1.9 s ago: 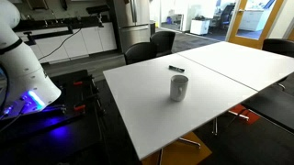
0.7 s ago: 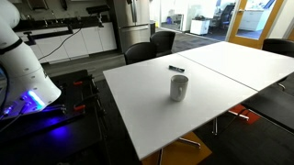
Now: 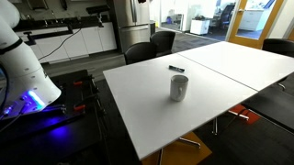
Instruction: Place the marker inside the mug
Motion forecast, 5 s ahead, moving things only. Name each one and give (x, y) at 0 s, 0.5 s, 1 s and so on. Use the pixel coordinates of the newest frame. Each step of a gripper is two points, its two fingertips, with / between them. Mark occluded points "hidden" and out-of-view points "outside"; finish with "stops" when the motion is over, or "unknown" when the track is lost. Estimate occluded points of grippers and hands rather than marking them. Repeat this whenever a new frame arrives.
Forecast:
gripper: (145, 2)/(141, 3) (152, 7)/(151, 4) (160, 15)/(162, 11) (166, 25)/(169, 21) (167, 29)/(170, 25) (166, 32)/(170, 28) (167, 42)/(172, 37) (169, 50)/(174, 44) (171, 55)/(176, 49) (172, 59)/(176, 53) (173, 64)/(178, 59)

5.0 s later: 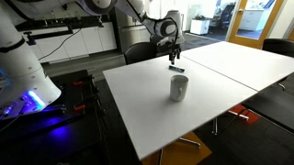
gripper: (173, 64)/(178, 59) (175, 67)/(180, 61) (175, 65)/(180, 60) (173, 67)/(178, 62) (173, 68)/(178, 62) (173, 68)/(178, 63) (173, 70)/(178, 65) (173, 71)/(178, 66) (173, 72)/(177, 67) (174, 72)/(176, 70) (175, 71)/(176, 70)

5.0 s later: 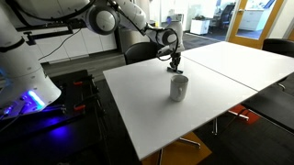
green marker: (175, 70) (177, 66) (178, 62) (178, 59) (181, 56) (183, 52) (178, 48) (172, 45) (167, 42) (171, 44) (176, 46)
gripper: (175, 71)/(176, 70) (177, 67)/(178, 66) (178, 64)/(179, 63) (178, 61)/(179, 60) (180, 58)/(182, 56) (184, 54)/(185, 52) (181, 48)/(182, 46) (171, 46)/(174, 45) (165, 44)/(168, 43) (171, 44)/(174, 43) (178, 45)/(182, 44)

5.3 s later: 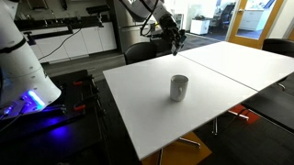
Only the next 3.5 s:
green marker: (178, 47) (179, 48) (180, 54) (181, 63) (183, 69) (184, 74) (182, 81) (181, 86)
gripper: (178, 48)/(182, 47) (179, 48)/(182, 47) (180, 53)/(183, 52) (181, 63)/(185, 63) (183, 68)/(187, 68) (184, 72)/(190, 72) (179, 67)/(194, 66) (174, 55)/(191, 53)

